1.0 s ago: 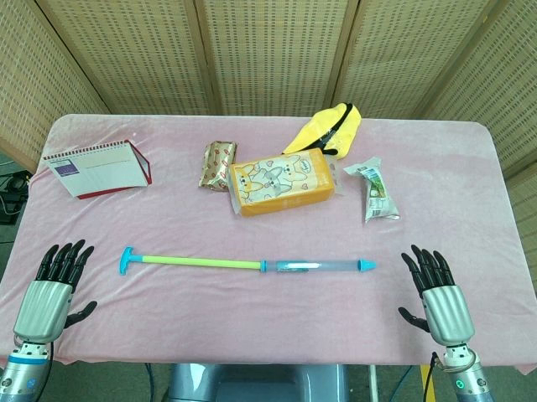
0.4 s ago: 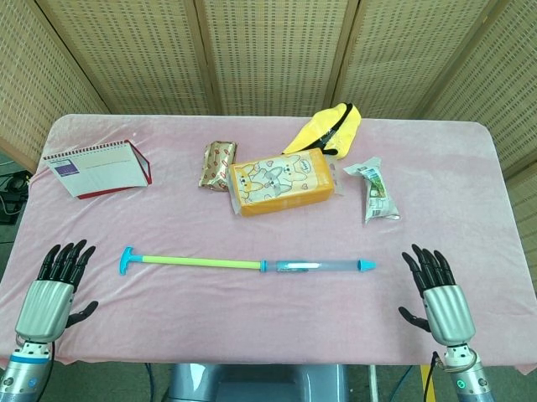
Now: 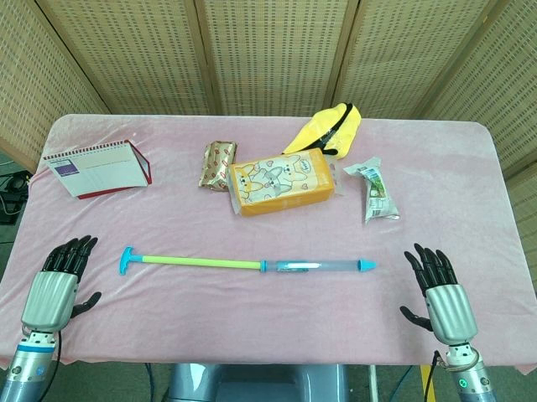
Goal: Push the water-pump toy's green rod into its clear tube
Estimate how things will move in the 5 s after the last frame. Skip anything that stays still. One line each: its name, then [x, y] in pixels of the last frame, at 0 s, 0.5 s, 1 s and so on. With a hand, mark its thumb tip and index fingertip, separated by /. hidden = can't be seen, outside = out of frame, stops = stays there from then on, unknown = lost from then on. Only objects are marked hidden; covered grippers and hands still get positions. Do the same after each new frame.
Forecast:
green and blue water-pump toy: [248, 265] [248, 265] [248, 265] [248, 265] [248, 266] [250, 265] [249, 251] [250, 240] [252, 245] [252, 247] [253, 249]
left robot hand: [100, 293]/[96, 239] [119, 265]/[121, 248] [137, 262]/[140, 247] [144, 265]/[147, 251] [147, 266]/[150, 254] [148, 262]/[150, 252] [143, 252]/[144, 242] [143, 248]/[144, 237] stops
right robot hand: [401, 307]/[405, 252] [400, 309]/[404, 253] [399, 309]/[403, 253] [400, 309]/[403, 253] [400, 309]/[404, 252] [398, 308]/[401, 254] [391, 304]/[393, 259] [378, 297]/[378, 263] [377, 289]/[379, 254] [379, 283]/[383, 246] [375, 276]/[381, 242]

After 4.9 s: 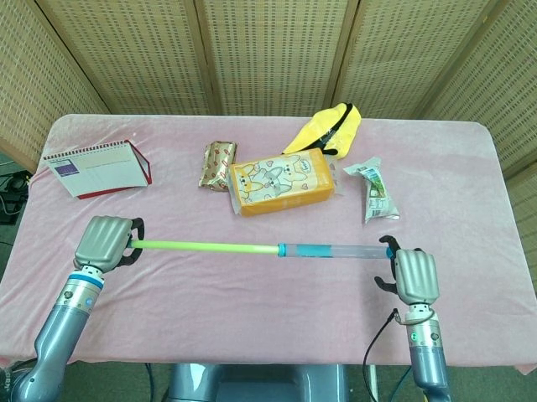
green and blue water-pump toy: [253, 249] [252, 250] [253, 252] [251, 256] [250, 260] [244, 260] [238, 260] [237, 260] [237, 262] [239, 253] [239, 247]
left robot hand: [140, 249]/[141, 239] [138, 249]/[139, 239] [139, 251]/[140, 241] [149, 255]/[151, 245] [162, 258]/[165, 248] [172, 257]/[174, 247] [178, 256]/[180, 246] [181, 256]/[185, 247] [181, 258]/[185, 249] [167, 270]/[173, 233] [141, 286]/[147, 233]
right robot hand: [375, 278]/[380, 240] [377, 266]/[383, 247] [376, 262]/[381, 247] [362, 266]/[365, 252] [344, 271]/[347, 257] [323, 273]/[325, 259] [309, 274]/[310, 260] [302, 276]/[304, 263] [300, 277]/[301, 264] [330, 286]/[328, 249] [364, 297]/[362, 245]

